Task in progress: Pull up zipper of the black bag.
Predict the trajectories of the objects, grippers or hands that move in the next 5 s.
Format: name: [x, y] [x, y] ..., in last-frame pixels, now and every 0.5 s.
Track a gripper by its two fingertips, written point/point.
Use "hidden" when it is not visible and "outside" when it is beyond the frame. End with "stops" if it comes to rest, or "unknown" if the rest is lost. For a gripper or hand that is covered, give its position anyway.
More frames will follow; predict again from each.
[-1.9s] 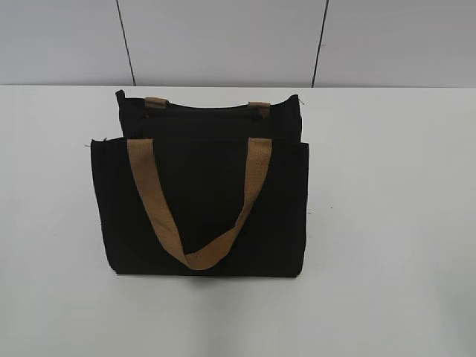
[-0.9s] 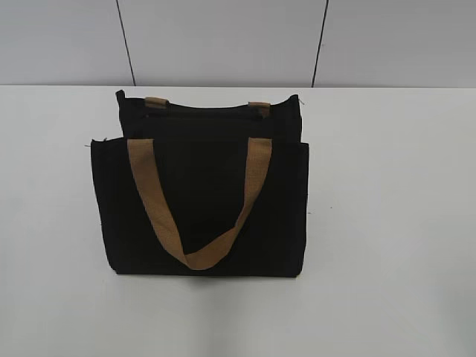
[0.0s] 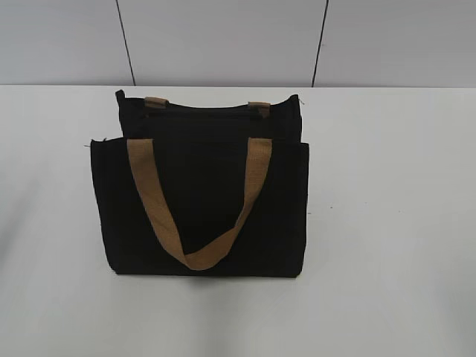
metal zipper pull with ring: hidden hidden hidden hidden [93, 123] [95, 121] [98, 117] [102, 114] [105, 116] [107, 112] [109, 102]
robot's left gripper: outside [37, 137]/[59, 147] [102, 175]/[113, 192] [143, 180]/[147, 190] [137, 167]/[137, 168] [90, 103]/[90, 105] [78, 90]/[79, 91] [88, 60]/[89, 61] [107, 70]/[108, 71] [103, 69]/[104, 69] [99, 52]/[100, 53]
robot's right gripper: outside outside outside outside outside outside outside outside outside outside [227, 113]/[274, 101]

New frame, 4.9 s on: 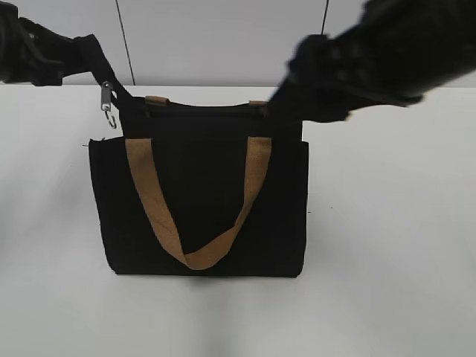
metal zipper pull with ring: [108, 105] [110, 100] [111, 99] [113, 98] hidden hidden hidden hidden hidden hidden [213, 113]
robot's left gripper: [99, 56]/[100, 57] [101, 49]/[102, 50] [101, 48]/[102, 48] [104, 48]/[105, 49] [107, 44]/[108, 45] [110, 37]/[110, 38] [109, 51]/[110, 51] [91, 65]/[92, 65] [85, 93]/[86, 94] [64, 68]/[65, 68] [56, 68]/[57, 68]
robot's right gripper: [271, 119]/[319, 107] [127, 115]/[157, 104] [99, 125]/[125, 111] [102, 121]/[127, 110] [92, 111]/[114, 105] [96, 118]/[117, 113] [110, 121]/[110, 121] [129, 110]/[129, 110] [147, 90]/[147, 90] [167, 127]/[167, 127] [203, 128]/[203, 128]

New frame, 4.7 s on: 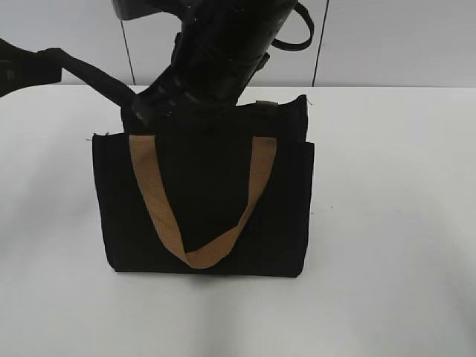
black tote bag with brown handles: [205, 186] [211, 184] [214, 181] [219, 177] [218, 181] [228, 180] [233, 184] stops
metal zipper pull with ring: hidden [214, 113] [245, 104] [260, 93] [283, 109] [301, 105] [300, 116] [294, 125] stops
robot's left gripper: [56, 66]/[57, 67] [55, 70]/[56, 71] [62, 86]/[63, 87] [69, 97]/[70, 98] [71, 102]/[72, 102] [77, 104]/[78, 104] [59, 100]/[72, 102] [52, 90]/[80, 93] [82, 42]/[117, 49] [78, 140]/[116, 155] outside
robot's right gripper: [184, 130]/[184, 130] [239, 130]/[239, 130] [271, 115]/[271, 115] [285, 96]/[285, 96] [309, 118]/[309, 118] [342, 109]/[342, 109] [339, 108]/[352, 104] [331, 103]/[368, 91] [358, 78]/[399, 50] [410, 99]/[452, 65] outside

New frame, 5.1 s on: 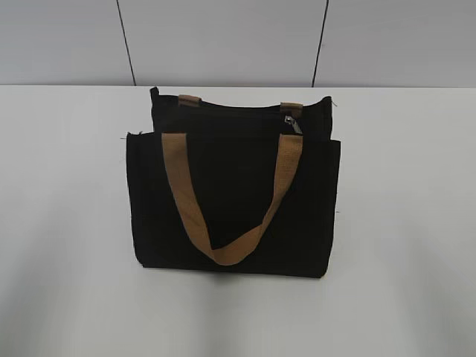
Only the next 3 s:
robot's right gripper: outside outside outside [208, 131]/outside outside stops

